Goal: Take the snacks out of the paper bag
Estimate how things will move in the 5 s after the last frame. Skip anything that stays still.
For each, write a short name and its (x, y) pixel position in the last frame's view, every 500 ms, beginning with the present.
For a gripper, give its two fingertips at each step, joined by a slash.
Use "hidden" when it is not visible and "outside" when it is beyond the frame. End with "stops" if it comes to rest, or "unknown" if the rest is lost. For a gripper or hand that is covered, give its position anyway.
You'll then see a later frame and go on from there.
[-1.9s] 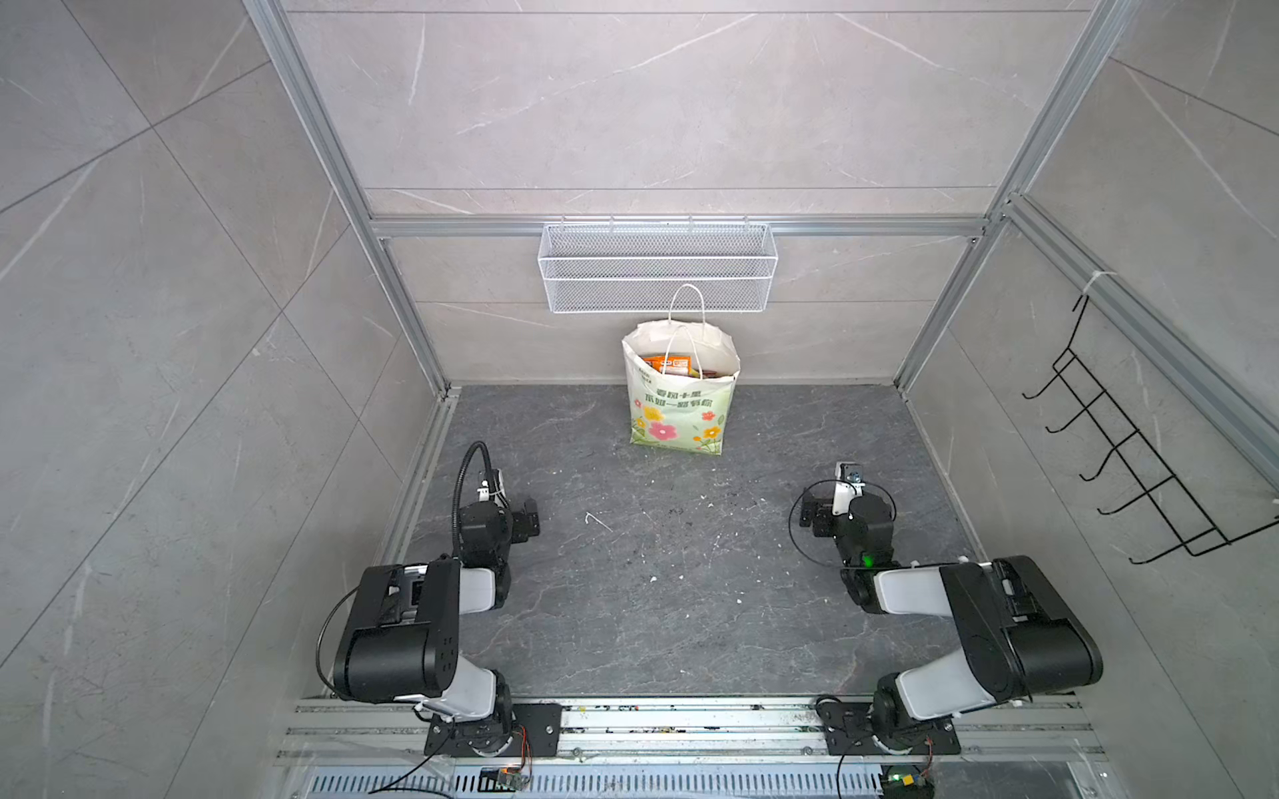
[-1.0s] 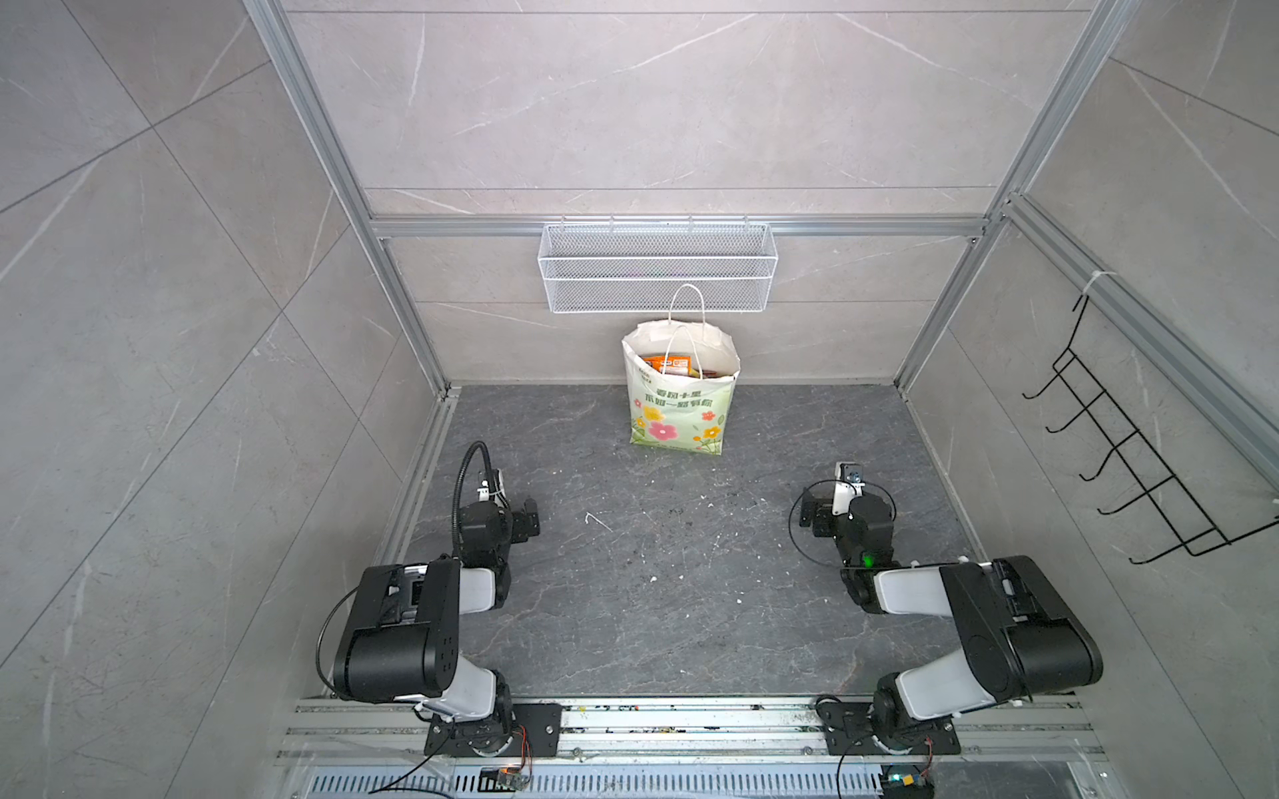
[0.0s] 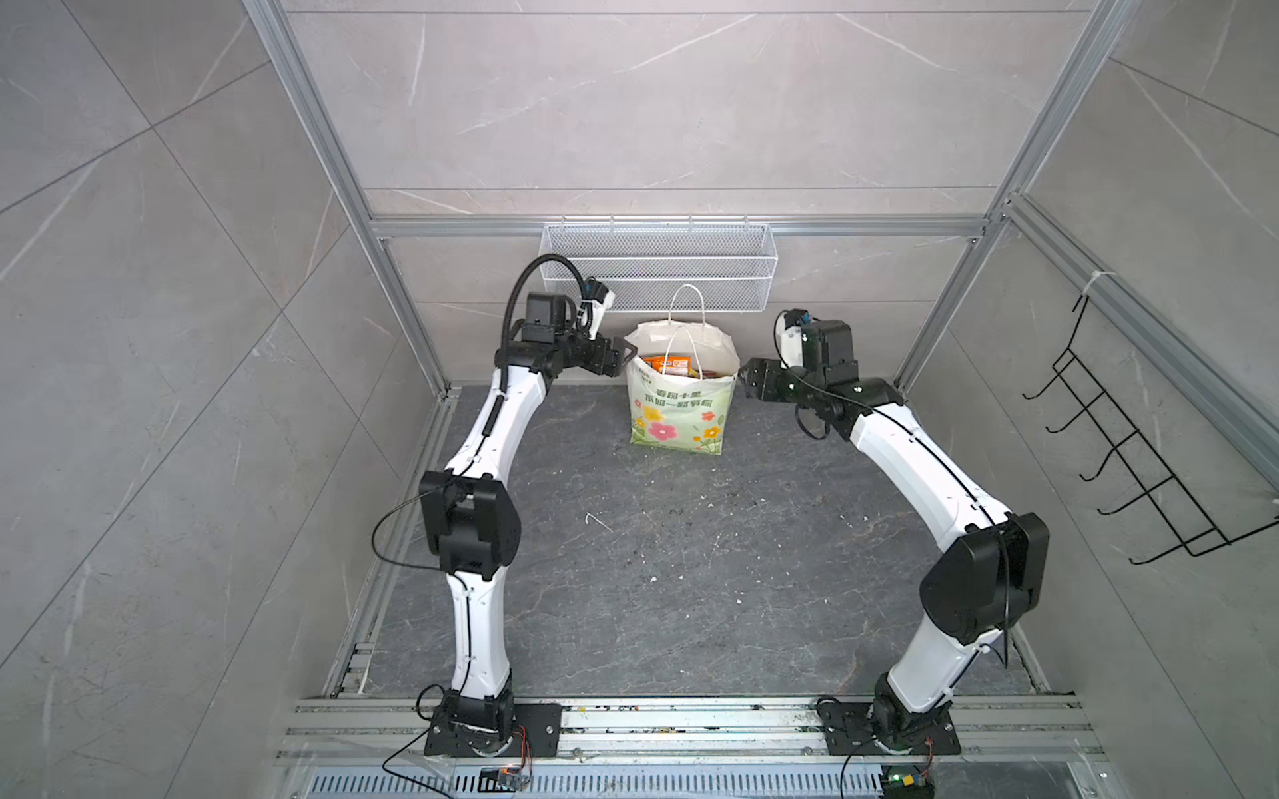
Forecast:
floral paper bag: (679, 390) (679, 390) (679, 390) (679, 390) (679, 390) (678, 388) (660, 394) (655, 407) (669, 426) (683, 450) (695, 452)
orange Fox's candy packet: (671, 374) (671, 374) (671, 374) (671, 374) (671, 374) (670, 374) (650, 385) (642, 400) (655, 419) (666, 443) (679, 449)
yellow snack packet: hidden hidden hidden hidden hidden hidden (674, 392) (669, 405) (688, 425) (707, 450) (726, 454)
robot's left gripper: (602, 337)/(636, 350) (631, 336)/(658, 351) (628, 358)/(656, 374) (621, 352)/(651, 370) (614, 351)/(646, 369) (609, 336)/(643, 356) (593, 343)/(627, 364) (573, 352)/(606, 375) (591, 373)/(620, 398) (607, 377)/(633, 407) (631, 354)/(650, 388)
robot's right gripper: (741, 373)/(777, 375) (722, 334)/(754, 336) (710, 342)/(735, 343) (713, 340)/(722, 341) (717, 338)/(718, 338) (707, 342)/(708, 342) (684, 350)/(685, 350) (685, 377)/(685, 377) (701, 392)/(701, 392) (721, 416)/(721, 416) (733, 405)/(733, 405)

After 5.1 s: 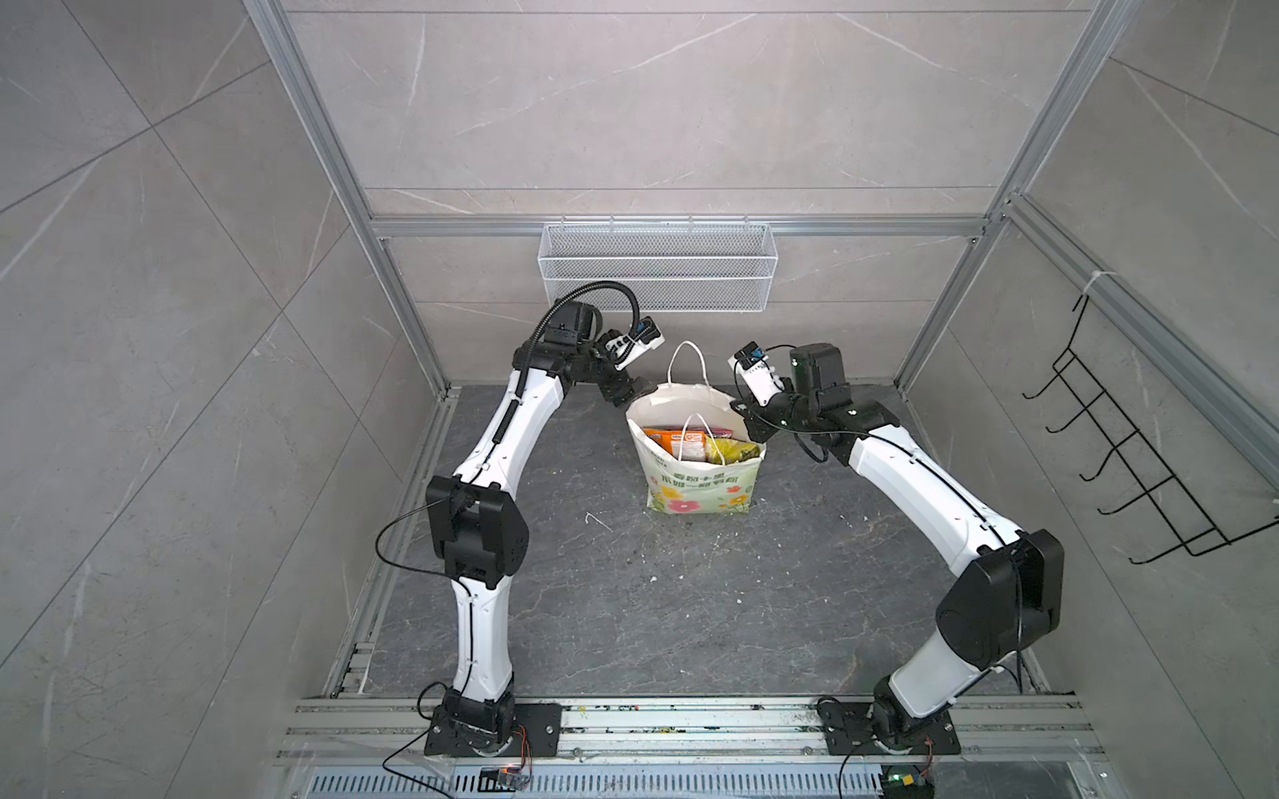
floral paper bag: (697, 451) (692, 451) (690, 450) (673, 437) (625, 421) (642, 434) (657, 437) (668, 441) stops
orange Fox's candy packet: (681, 449) (678, 449) (677, 449) (660, 439) (609, 432) (628, 443) (640, 451) (649, 459) (652, 464) stops
yellow snack packet: (729, 453) (724, 450) (720, 448) (699, 431) (650, 416) (662, 419) (674, 424) (679, 437) (674, 444) stops
robot's left gripper: (638, 356)/(655, 389) (661, 379)/(668, 402) (668, 395)/(669, 398) (649, 387)/(650, 388) (607, 373)/(608, 374) (624, 407)/(624, 408) (627, 397)/(628, 398) (647, 406)/(648, 407) (655, 409)/(656, 410) stops
robot's right gripper: (732, 405)/(733, 404) (733, 398)/(733, 398) (728, 395)/(728, 395) (703, 379)/(704, 379) (644, 353)/(644, 353) (639, 370)/(655, 363) (666, 378)/(679, 357) (675, 429)/(680, 411) (679, 467)/(685, 442) (671, 481)/(677, 449) (664, 481)/(667, 462)

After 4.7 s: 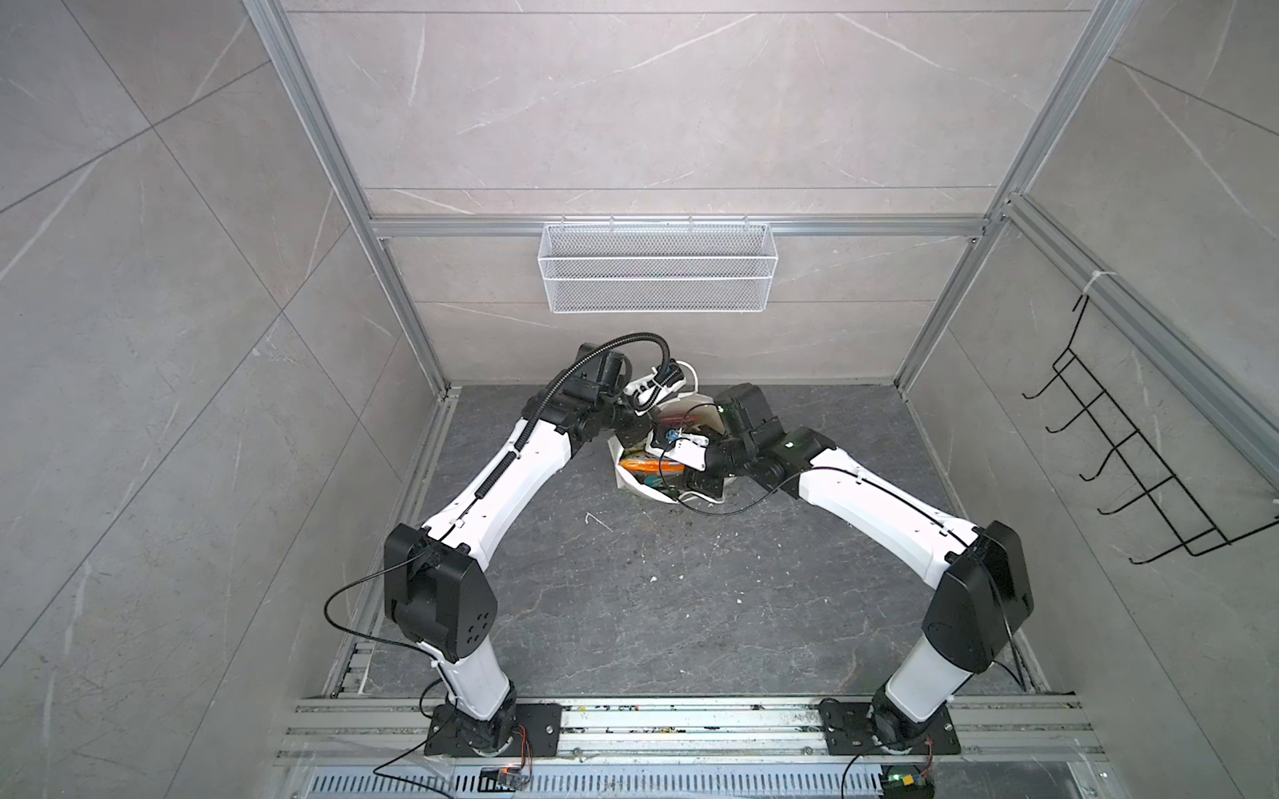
orange Fox's candy packet: (655, 467) (655, 469) (659, 468) (665, 468) (680, 465) (706, 449) (739, 423) (770, 396) (773, 401) (773, 413) (773, 425)
yellow snack packet: (671, 449) (673, 448) hidden hidden hidden hidden hidden (695, 461) stops
robot's right gripper: (664, 483)/(669, 453) (665, 474)/(666, 470) (667, 469)/(667, 468) (677, 441)/(677, 441) (698, 444)/(698, 444) (728, 422)/(728, 421) (781, 390)/(781, 390) (805, 372)/(805, 372) (787, 379)/(788, 379) (778, 396)/(782, 393) (792, 427)/(802, 421)

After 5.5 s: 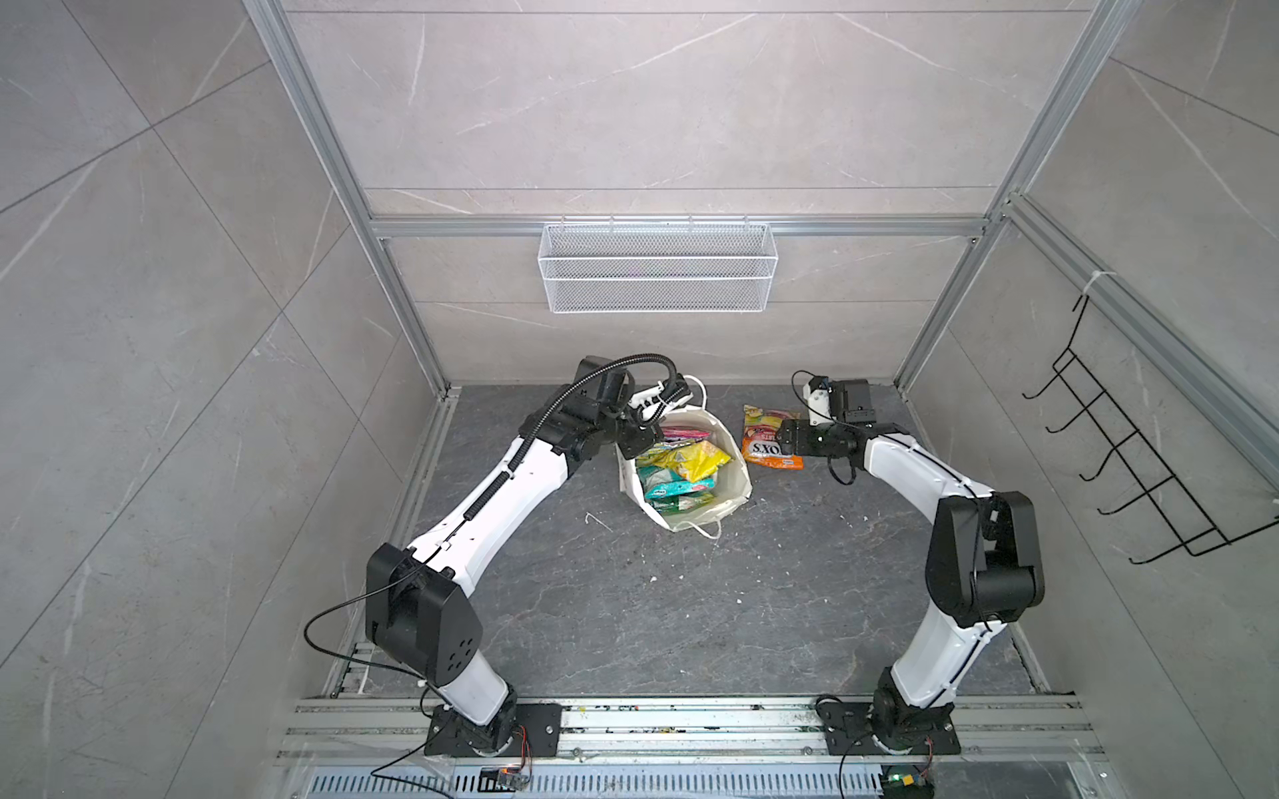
robot's right gripper: (777, 437)/(812, 438) (751, 445)/(794, 451) (747, 437)/(785, 446) (760, 440)/(789, 446) (759, 440)/(792, 445) (759, 426)/(777, 431) (745, 451)/(768, 454) (756, 454)/(770, 456) (761, 448)/(775, 451) (757, 399)/(772, 398) (678, 482)/(687, 471)

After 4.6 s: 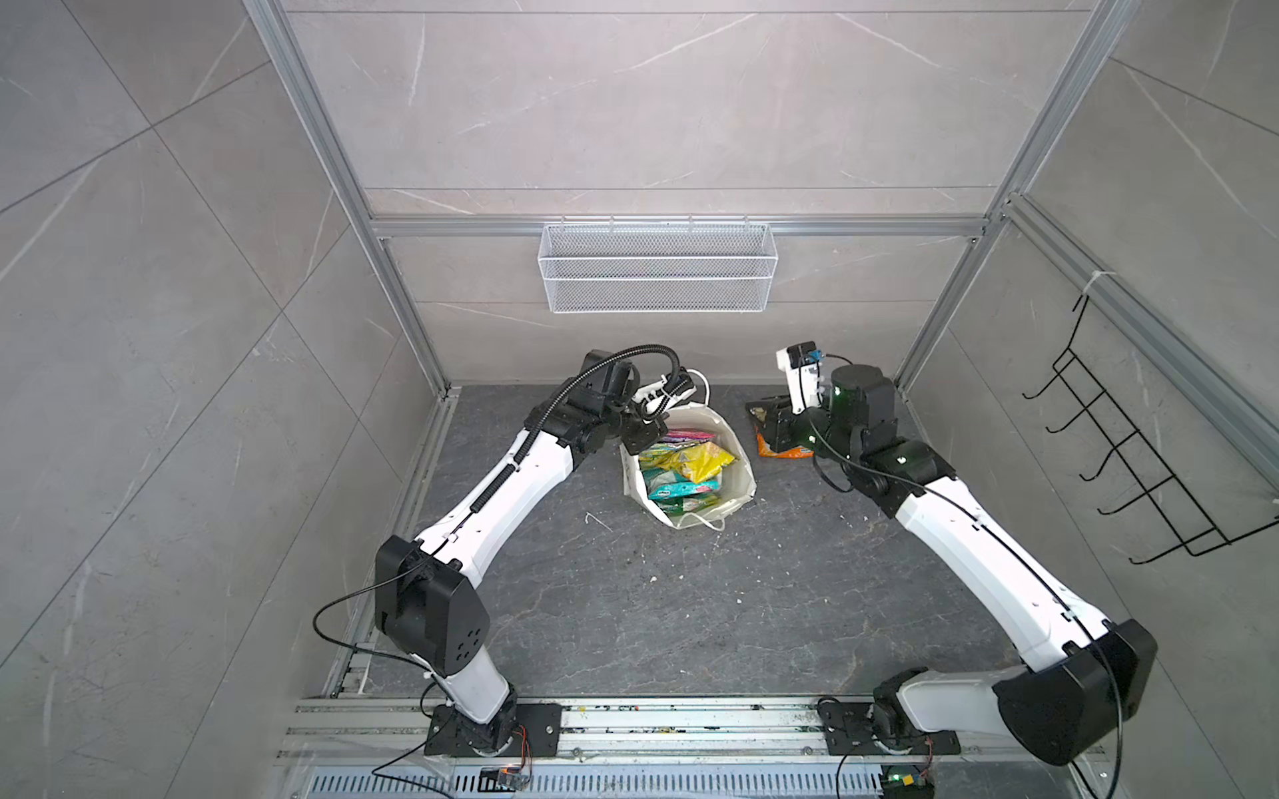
yellow snack packet: (699, 461) (693, 461) (693, 461) (693, 461) (693, 461) (693, 461) (693, 461) (686, 455) (690, 447) (698, 439) (727, 425)
robot's right gripper: (746, 407)/(760, 403) (671, 484)/(681, 472) (672, 463)/(691, 446) (670, 464)/(691, 445) (677, 464)/(687, 454) (683, 457)/(683, 457) (681, 453)/(681, 453) (682, 443)/(683, 443) (685, 435)/(685, 435) (707, 434)/(708, 434) (745, 416)/(746, 416)

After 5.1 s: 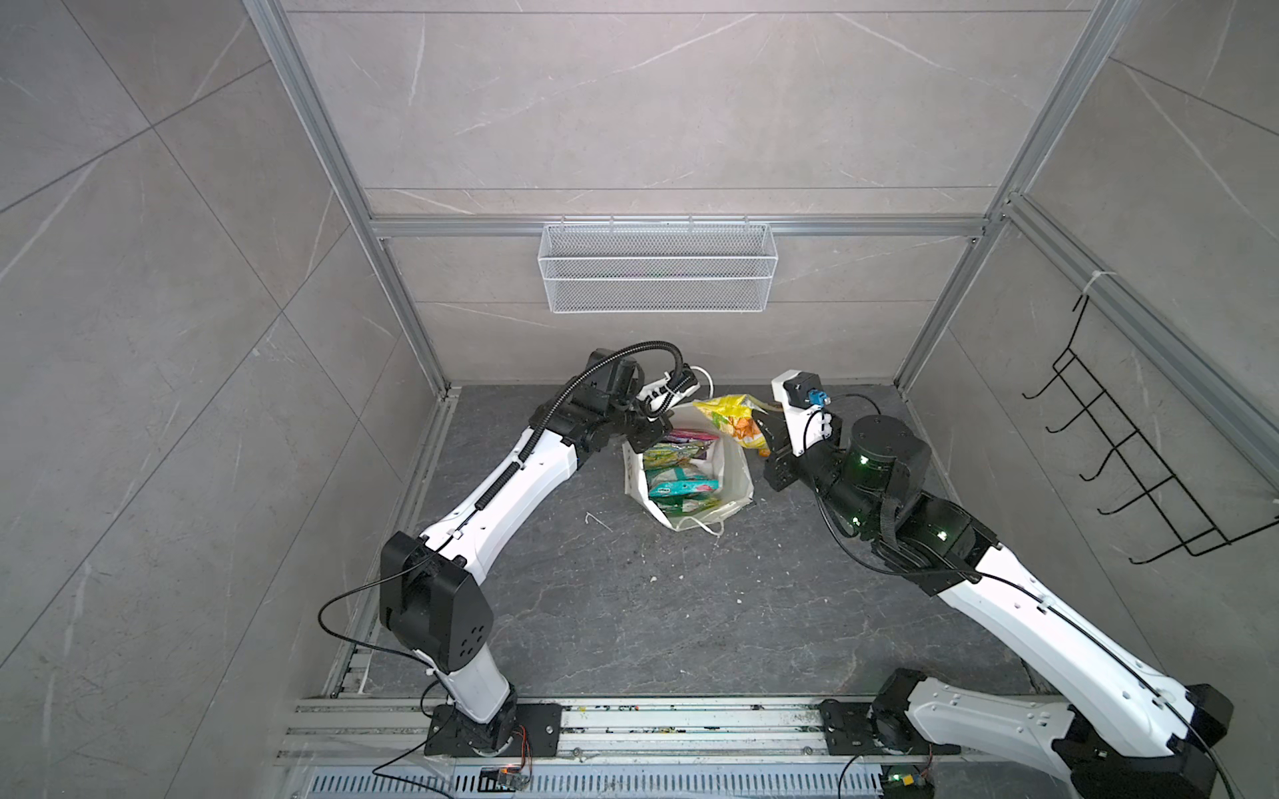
yellow snack packet: (735, 421) (803, 417) (800, 469) (798, 491) (802, 497) (805, 499) (802, 499) (803, 495) (845, 485) (858, 462) (848, 439)
robot's right gripper: (755, 412)/(755, 412) (821, 403)/(821, 403) (806, 446)/(806, 446) (808, 465)/(810, 465) (806, 456)/(843, 470) (787, 485)/(828, 485) (781, 492)/(818, 490) (788, 490)/(821, 489) (842, 482)/(873, 487) (844, 453)/(874, 457) (837, 423)/(865, 426)

